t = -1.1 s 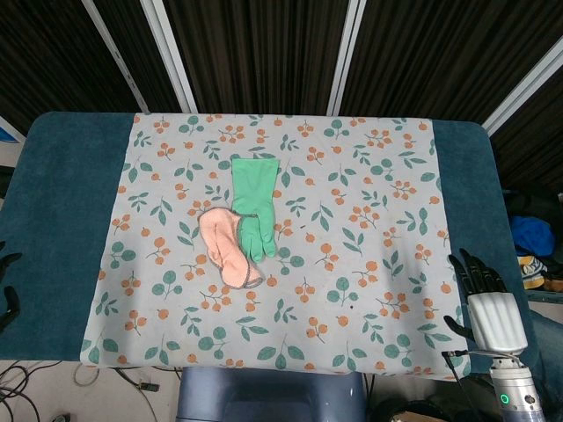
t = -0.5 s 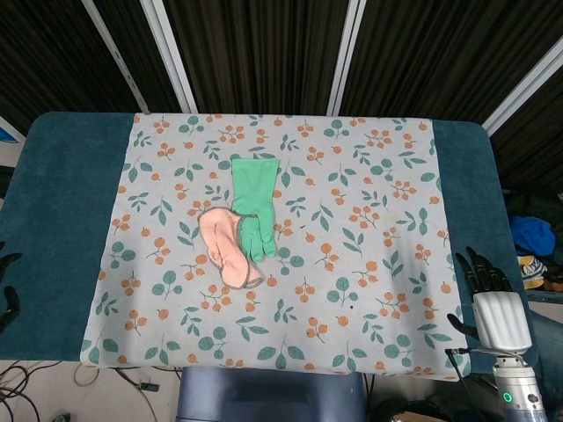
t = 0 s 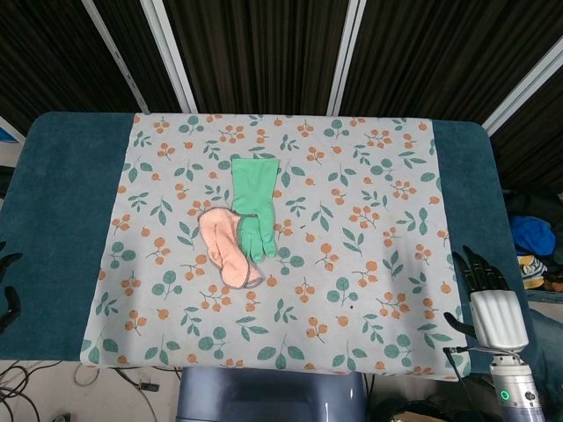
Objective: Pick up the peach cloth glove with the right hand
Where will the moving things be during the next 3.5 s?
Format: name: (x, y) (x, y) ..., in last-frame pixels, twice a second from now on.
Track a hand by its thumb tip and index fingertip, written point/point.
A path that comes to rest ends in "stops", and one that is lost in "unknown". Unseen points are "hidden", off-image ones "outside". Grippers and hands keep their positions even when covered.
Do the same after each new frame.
peach cloth glove: (227, 248) (227, 248) (227, 248) (227, 248) (227, 248) (227, 249) (235, 254) (255, 252)
right robot hand: (445, 313)/(453, 252) (384, 295)/(377, 235) (311, 284)/(291, 228) (264, 289)/(239, 237) (250, 289)/(226, 244) (244, 282)/(229, 252) (259, 275)/(253, 262) (284, 255)/(280, 240)

